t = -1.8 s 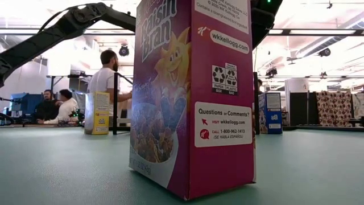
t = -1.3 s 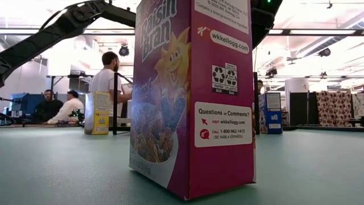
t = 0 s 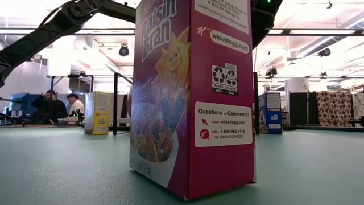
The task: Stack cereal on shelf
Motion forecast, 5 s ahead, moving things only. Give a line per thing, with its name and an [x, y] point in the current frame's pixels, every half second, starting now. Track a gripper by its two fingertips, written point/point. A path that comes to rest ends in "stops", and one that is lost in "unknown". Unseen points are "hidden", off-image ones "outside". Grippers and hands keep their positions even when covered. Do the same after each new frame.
robot's left gripper: [158, 89]/[159, 87] [157, 91]/[159, 89] [159, 88]/[160, 86] [159, 74]/[160, 72] [140, 60]/[141, 58] [72, 53]/[67, 46] [89, 41]/[75, 28] [127, 41]/[110, 32] [136, 18]/[105, 1] [172, 4]/outside [198, 3]/outside

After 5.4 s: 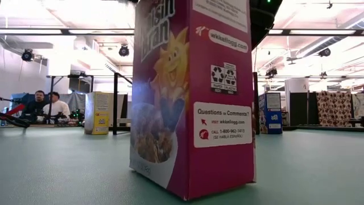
purple Raisin Bran box: [192, 88] [192, 88] [203, 61] [208, 72] [201, 81] [200, 96] [197, 97] stops
robot's left gripper: [201, 13]/outside [194, 35]/[141, 22] [199, 27]/[175, 18] [209, 53]/[203, 49] [200, 67]/[199, 65] [197, 82]/[197, 81] [192, 86]/[193, 85] [191, 88]/[192, 86] [191, 82]/[193, 80] [178, 67]/[177, 64] [128, 67]/[124, 64]

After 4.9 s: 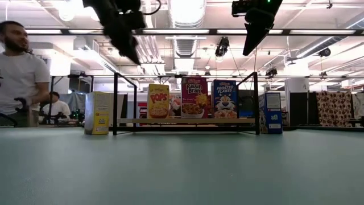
yellow Corn Pops box: [97, 113] [97, 113] [97, 113] [99, 113] [100, 113] [100, 113] [99, 113] [99, 113] [99, 113] [93, 113] [86, 112]
robot's left gripper: [140, 66]/[137, 64] [102, 73]/[96, 73] [104, 85]/[95, 88] [104, 96]/[95, 99] [107, 90]/[99, 94] [110, 96]/[101, 100] [105, 98]/[98, 99] [108, 93]/[98, 95] [108, 96]/[95, 100] [103, 106]/[93, 107] [96, 106]/[95, 105]

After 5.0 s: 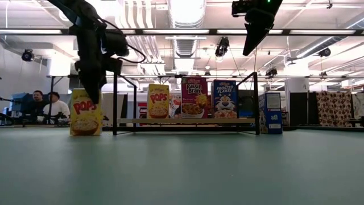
purple Raisin Bran box: [195, 97] [198, 97] [204, 97] [209, 97] stops
yellow Corn Pops box: [86, 112] [103, 106] [116, 103] [123, 96] [132, 90] [144, 93] [157, 96] [165, 98] [167, 99] [170, 99] [171, 100]
black-framed wooden shelf: [187, 109] [190, 109] [196, 109] [201, 109] stops
yellow Corn Pops box: [158, 101] [161, 101] [167, 101] stops
blue Frosted Flakes box: [225, 99] [228, 98] [234, 99] [238, 99] stops
robot's left gripper: [96, 106]/[95, 105] [104, 99]/[105, 94] [130, 93]/[131, 89] [125, 91]/[127, 86] [142, 66]/[143, 59] [157, 71]/[157, 69] [166, 85]/[166, 84] [167, 88]/[168, 88] [168, 88]/[169, 88] [163, 82]/[164, 81] [153, 81]/[153, 80]

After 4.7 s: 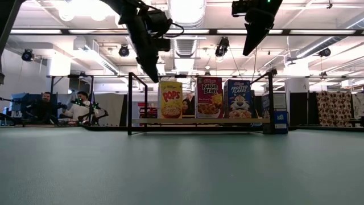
robot's left gripper: [156, 83]/[157, 82] [150, 74]/[151, 73] [135, 73]/[138, 71] [124, 90]/[135, 89] [120, 107]/[134, 107] [124, 108]/[138, 110] [126, 109]/[135, 110] [127, 113]/[134, 113] [130, 113]/[134, 113] stops

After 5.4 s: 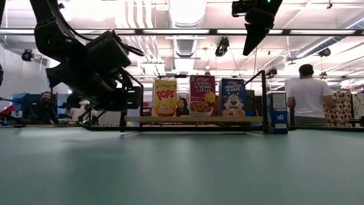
robot's left gripper: [123, 110]/[125, 110] [116, 112]/[118, 112] [120, 110]/[122, 110] [116, 113]/[118, 113] [115, 115]/[119, 116] [114, 116]/[124, 115] [116, 114]/[123, 111] [114, 93]/[113, 83] [45, 27]/[21, 4] outside outside

